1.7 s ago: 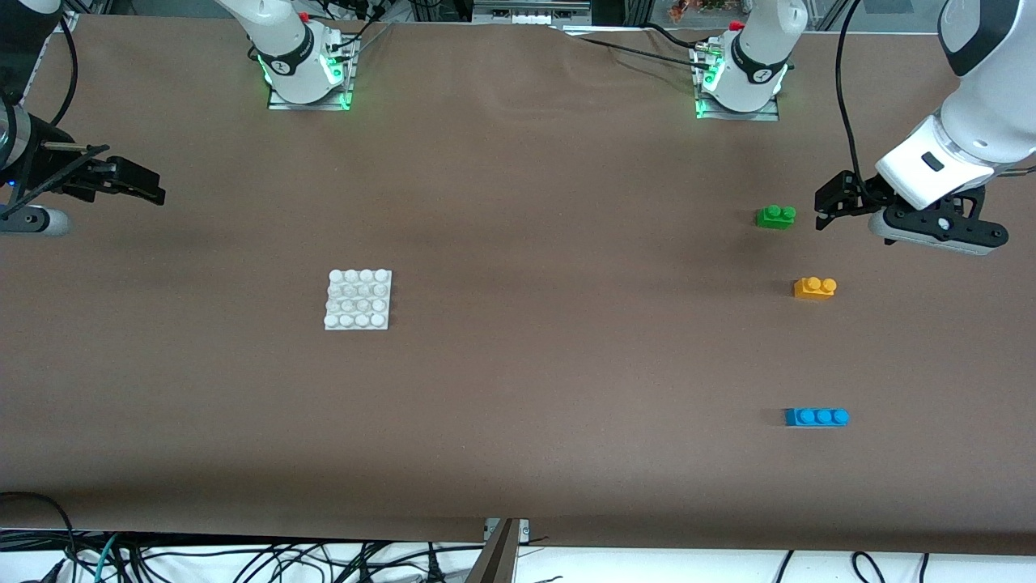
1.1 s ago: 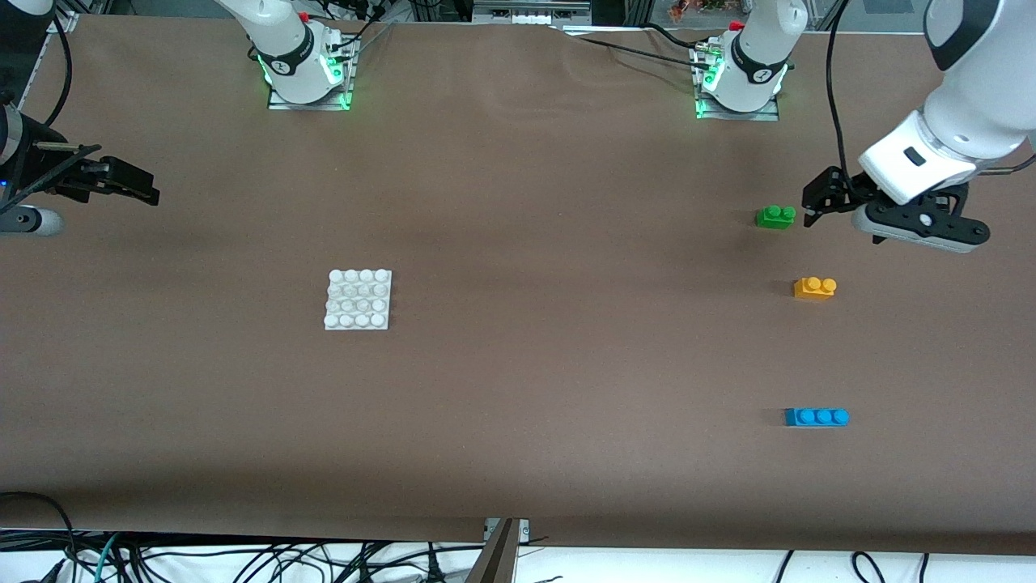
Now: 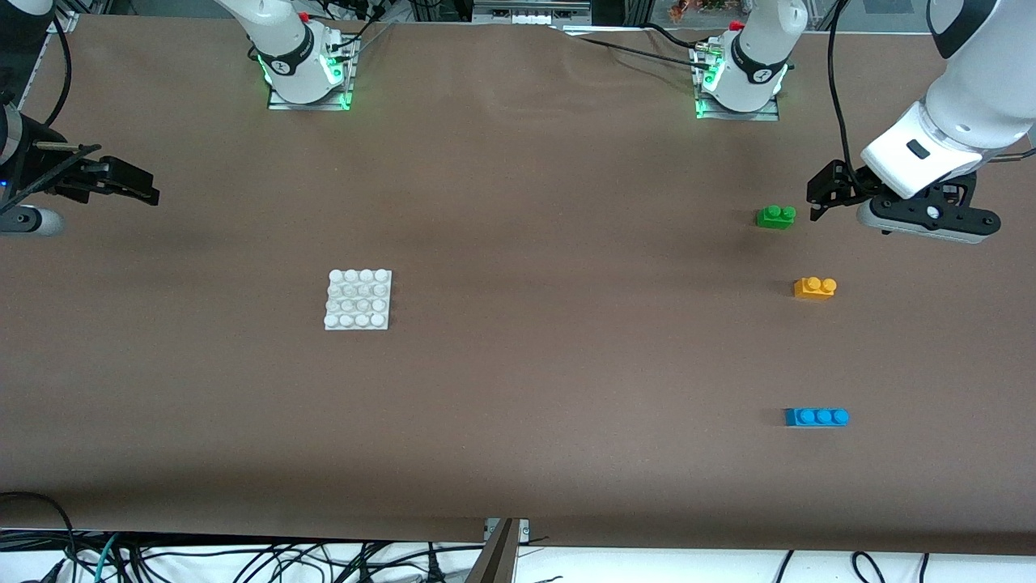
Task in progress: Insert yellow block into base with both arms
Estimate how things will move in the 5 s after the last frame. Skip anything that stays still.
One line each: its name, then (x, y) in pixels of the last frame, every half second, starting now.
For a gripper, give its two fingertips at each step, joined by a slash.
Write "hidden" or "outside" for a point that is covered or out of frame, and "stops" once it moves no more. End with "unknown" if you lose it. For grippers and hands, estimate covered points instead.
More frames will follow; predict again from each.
robot's right gripper: (90, 196)/(153, 198) (90, 196)/(154, 197) (97, 198)/(159, 198) (99, 201)/(161, 201) (123, 217)/(181, 217) (166, 235)/(220, 236) (256, 261)/(302, 267) (293, 288)/(333, 296) (320, 298)/(357, 303) stops

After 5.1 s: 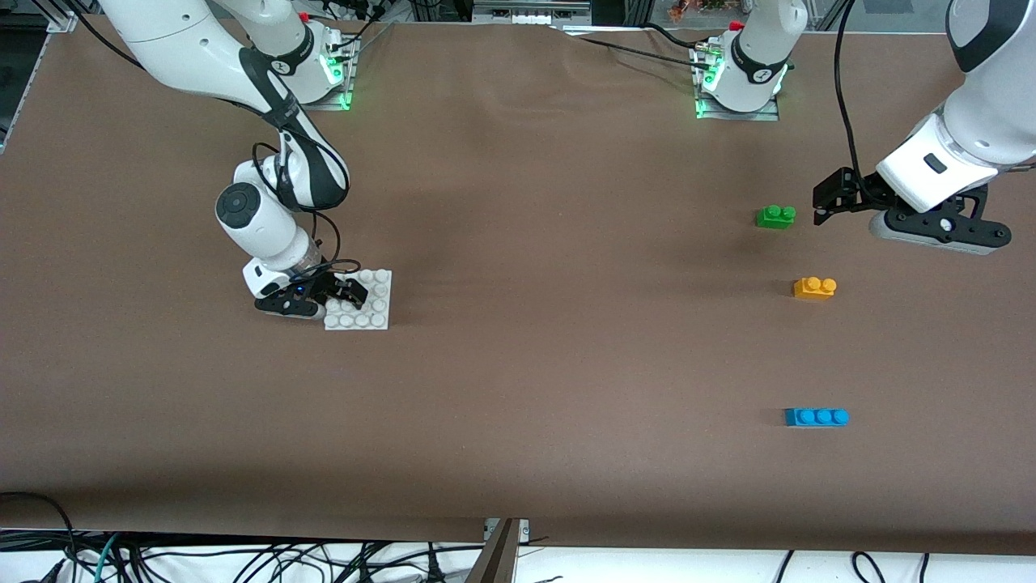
white studded base: (358, 300) (356, 300) (356, 300) (369, 300) (406, 297) (448, 296) (486, 296) (524, 295) (550, 288) (563, 282) (567, 280)
robot's left gripper: (818, 219)/(882, 230) (818, 219)/(882, 230) (819, 219)/(883, 229) (819, 218)/(883, 228) (817, 211)/(881, 222) (821, 207)/(884, 217) (825, 200)/(888, 209) (829, 198)/(892, 208) (835, 199)/(898, 208) stops
robot's right gripper: (324, 303)/(358, 307) (326, 306)/(353, 309) (326, 306)/(352, 309) (340, 306)/(366, 309) (375, 302)/(400, 306) (415, 300)/(441, 304) (455, 301)/(480, 304) (494, 298)/(519, 300) (521, 292)/(546, 293) (537, 284)/(563, 284) (529, 295)/(558, 296)

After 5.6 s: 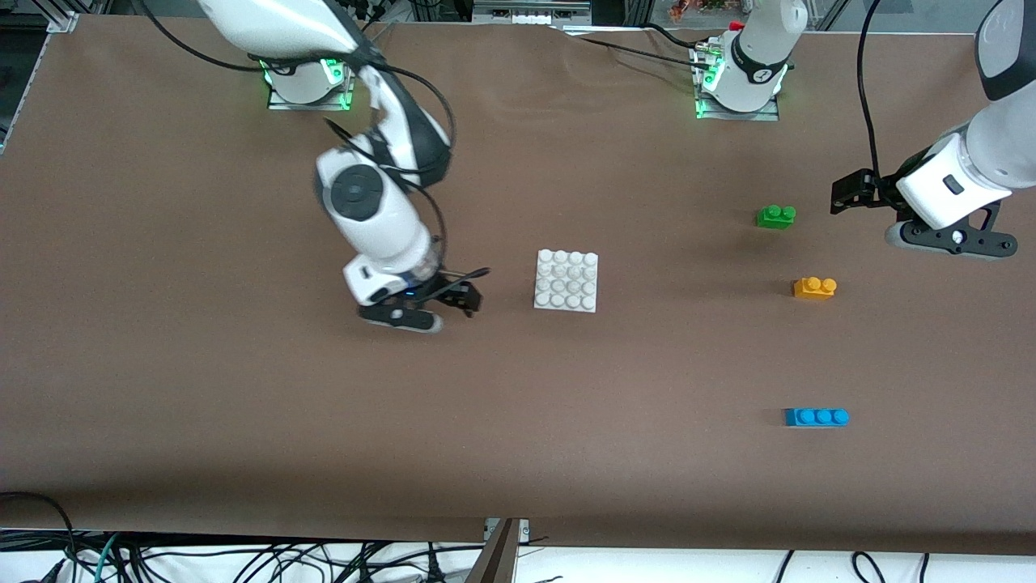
robot's left gripper: (834, 208)/(895, 216) (840, 233)/(896, 238) (823, 283)/(874, 289) (808, 287)/(854, 293) (806, 284)/(850, 289) (799, 283)/(842, 290) (802, 282)/(845, 289) (802, 283)/(843, 288) (802, 286)/(836, 289) (805, 288)/(834, 290) (796, 283)/(827, 288)
robot's right gripper: (418, 304)/(463, 312) (253, 252)/(306, 256) (153, 197)/(210, 196) (150, 195)/(209, 189) (122, 194)/(184, 190) (71, 193)/(139, 193) (73, 198)/(141, 197) (73, 198)/(141, 197) (83, 196)/(150, 194) stops

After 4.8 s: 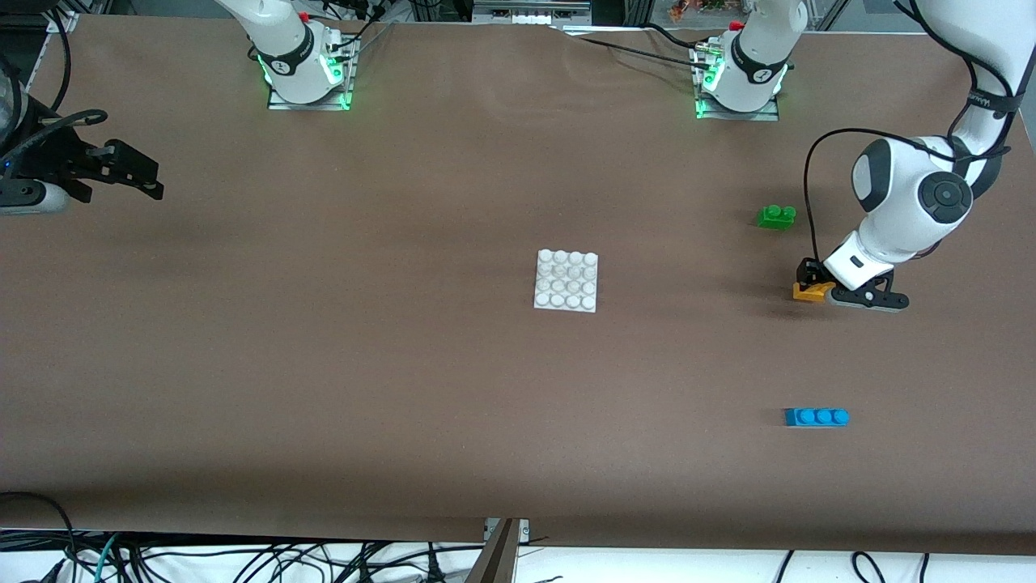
yellow block: (813, 290) (769, 281) (688, 267) (620, 252) (585, 252) (567, 258) stops
robot's left gripper: (803, 287)/(832, 290) (767, 277)/(801, 283) (676, 268)/(708, 279) (604, 248)/(635, 257) (572, 257)/(602, 265) (557, 265)/(585, 271) stops

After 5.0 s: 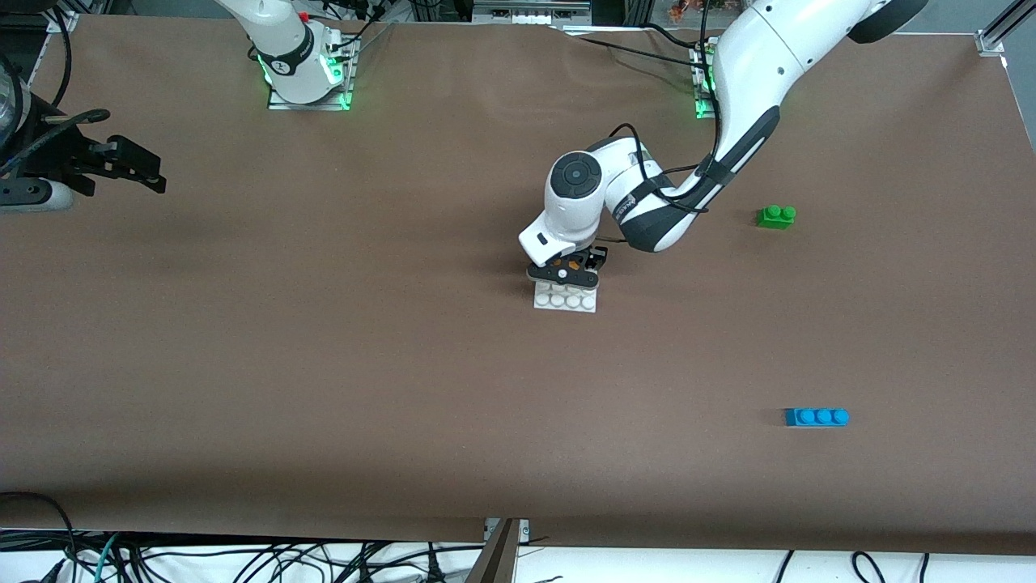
robot's left gripper: (552, 264)/(580, 268) (552, 264)/(580, 269) (552, 266)/(580, 271) (549, 266)/(577, 271) (549, 266)/(577, 271) (544, 264)/(586, 270) (563, 271)/(610, 273) (598, 262)/(654, 264) (695, 265)/(757, 273) (789, 242)/(852, 253) (791, 230)/(852, 239)

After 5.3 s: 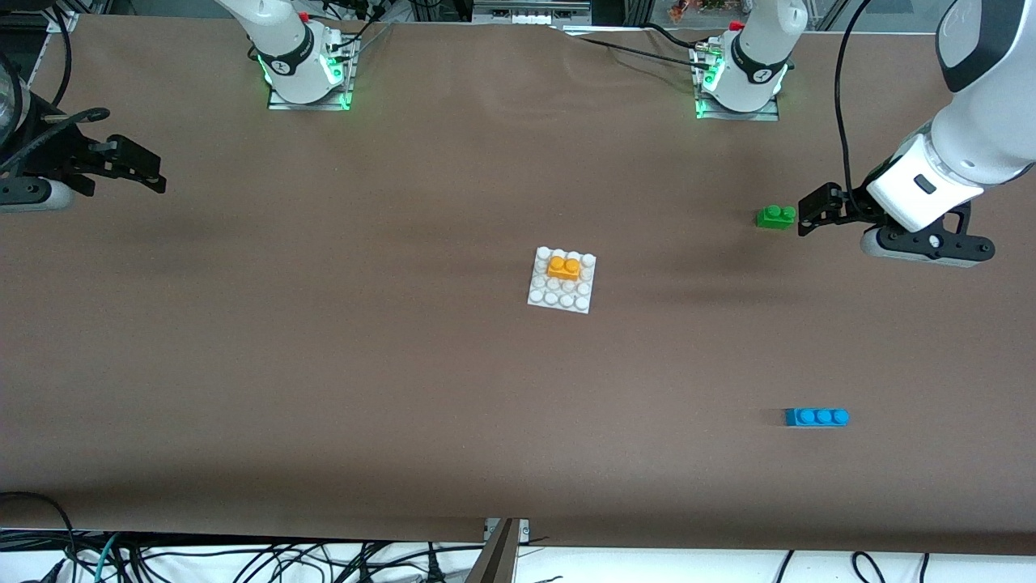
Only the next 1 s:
robot's left gripper: (801, 229)/(862, 237) (812, 227)/(874, 233) (824, 228)/(887, 233)

